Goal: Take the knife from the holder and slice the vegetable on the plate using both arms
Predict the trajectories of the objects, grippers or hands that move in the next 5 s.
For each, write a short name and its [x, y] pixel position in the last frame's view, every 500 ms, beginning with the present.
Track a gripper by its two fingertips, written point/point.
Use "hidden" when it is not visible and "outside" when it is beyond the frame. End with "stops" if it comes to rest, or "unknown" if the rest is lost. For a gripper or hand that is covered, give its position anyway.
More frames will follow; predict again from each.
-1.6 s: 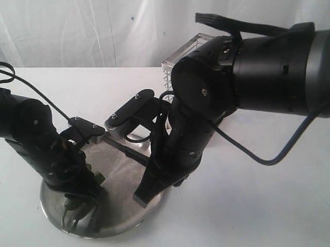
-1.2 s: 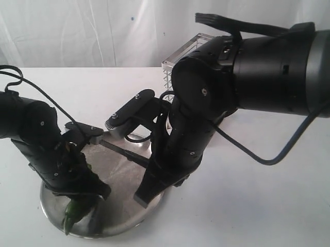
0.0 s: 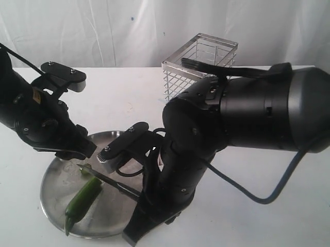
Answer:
black knife: [121, 187] [121, 189] [121, 190] [121, 196] stops
robot's left gripper: [64, 143]/[93, 153] [66, 141]/[94, 150] [63, 159]/[91, 169] [66, 155]/[95, 163] [87, 146]/[89, 146] [81, 160]/[82, 161] [93, 161]/[94, 161] [97, 162]/[98, 162] [100, 166]/[101, 166] [95, 174]/[96, 174] [101, 174]/[103, 174]
robot's right gripper: [153, 219]/[160, 209] [158, 231]/[166, 221] [150, 222]/[158, 213] [153, 231]/[161, 221] stops

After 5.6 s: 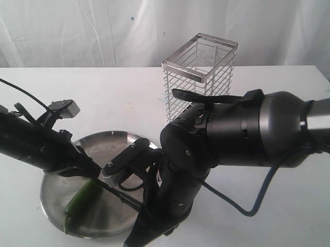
black knife: [121, 196] [127, 202] [127, 202] [126, 202] [123, 201] [120, 200] [118, 200] [117, 201] [117, 202] [119, 205] [127, 209]
green cucumber: [83, 200] [86, 201] [85, 202] [84, 202] [82, 202] [80, 202] [79, 202] [78, 203] [78, 203] [77, 206] [78, 207]
cucumber tip piece: hidden hidden [87, 168] [87, 168] [87, 168] [86, 168] [86, 168] hidden hidden hidden [78, 169]
round cucumber slice: hidden hidden [96, 182] [96, 182] hidden hidden hidden [90, 183] [90, 183] [89, 185] [89, 187]
robot's left gripper: [101, 174]/[102, 174] [107, 170]/[108, 170] [91, 164]/[93, 164] [81, 172]/[82, 173] [81, 171]/[82, 171] [81, 169]/[83, 169] [83, 171]/[84, 172] [85, 174]/[87, 174] [88, 175]/[90, 175] [87, 173]/[88, 173] [86, 155]/[88, 156]
robot's right gripper: [153, 231]/[160, 221] [156, 234]/[164, 225] [156, 234]/[163, 224] [156, 234]/[163, 224] [152, 235]/[159, 225] [146, 231]/[153, 221] [143, 227]/[150, 218] [147, 235]/[154, 225] [147, 235]/[154, 225] [148, 236]/[154, 226] [172, 246]/[177, 236]

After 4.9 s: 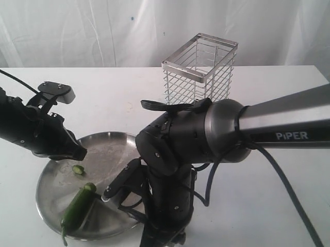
black knife: [129, 211] [121, 201] [114, 198] [107, 201] [104, 195] [102, 196] [104, 192] stops
cucumber tip piece: [78, 169] [78, 169] [78, 169] [78, 169] [75, 170] [70, 172] hidden [72, 169] stops
round cucumber slice: [90, 187] [88, 187] [85, 187] [79, 186] hidden hidden hidden hidden hidden hidden hidden
robot's left gripper: [86, 155]/[88, 155] [87, 156]/[88, 156] [87, 156]/[88, 156] [88, 155]/[89, 155] [88, 155]/[90, 155] [89, 159]/[91, 159] [74, 181]/[75, 182] [76, 175]/[77, 175] [67, 174]/[68, 175] [70, 174]/[71, 174] [76, 180]/[78, 180]
robot's right gripper: outside/[173, 237] [160, 226]/[166, 216] [148, 227]/[154, 217] [147, 236]/[153, 226] [146, 221]/[150, 211] [155, 208]/[157, 197] stops

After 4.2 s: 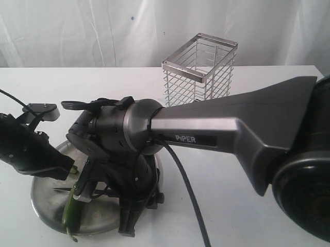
black knife: [104, 192] [104, 192] [104, 192] [104, 192] [105, 191] [107, 188] [107, 187] [107, 187] [108, 187] [115, 183] [127, 177]
green cucumber: [74, 208] [74, 208] [74, 208] [74, 208] [74, 207] [76, 205] [77, 204] [77, 204] [77, 204] [72, 201] [58, 193]
round steel plate: [95, 182] [95, 182] [95, 182] [95, 182] [95, 182] [96, 180] [96, 180] [96, 180] [97, 180] [94, 178] [88, 175]
cucumber tip piece: [72, 169] [72, 169] [72, 169] [72, 169] hidden [73, 168] [73, 167] [73, 167] [73, 167] [73, 164] [71, 158]
robot's left gripper: [69, 175]/[71, 175] [71, 183]/[73, 183] [75, 169]/[76, 169] [65, 176]/[67, 176] [73, 186]/[75, 186] [74, 172]/[76, 172] [65, 193]/[80, 196] [69, 195]/[84, 197] [73, 199]/[88, 200] [63, 194]/[79, 194] [58, 184]/[77, 186]
robot's right gripper: [155, 207]/[157, 197] [155, 207]/[157, 197] [155, 208]/[157, 197] [155, 208]/[157, 197] [156, 207]/[158, 196] [157, 203]/[159, 193] [157, 203]/[159, 193] [157, 203]/[159, 193] [158, 203]/[160, 192] [163, 206]/[165, 196] [172, 193]/[174, 184]

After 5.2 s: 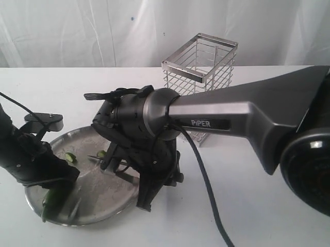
black knife: [131, 167] [123, 169] [115, 172] [109, 173] stops
green cucumber: [57, 193] [54, 192] [50, 190] [47, 189] [47, 188] hidden [46, 188] stops
round steel plate: [87, 175] [84, 174] [81, 173] stops
cucumber tip piece: [71, 157] hidden hidden hidden [60, 159] hidden hidden [59, 157] stops
round cucumber slice: [102, 154] hidden hidden hidden [95, 154] hidden hidden [95, 154] stops
robot's left gripper: [56, 184]/[77, 185] [60, 168]/[81, 169] [59, 162]/[80, 163] [59, 162]/[81, 162] [59, 161]/[81, 161] [40, 149]/[43, 149] outside stops
robot's right gripper: [174, 186]/[177, 176] [163, 199]/[167, 190] [148, 207]/[153, 198] [136, 198]/[142, 189] [122, 191]/[138, 168] [83, 153]/[87, 150] [41, 155]/[41, 155] [62, 119]/[62, 119] [241, 99]/[241, 99] [320, 177]/[320, 177] [315, 193]/[315, 193]

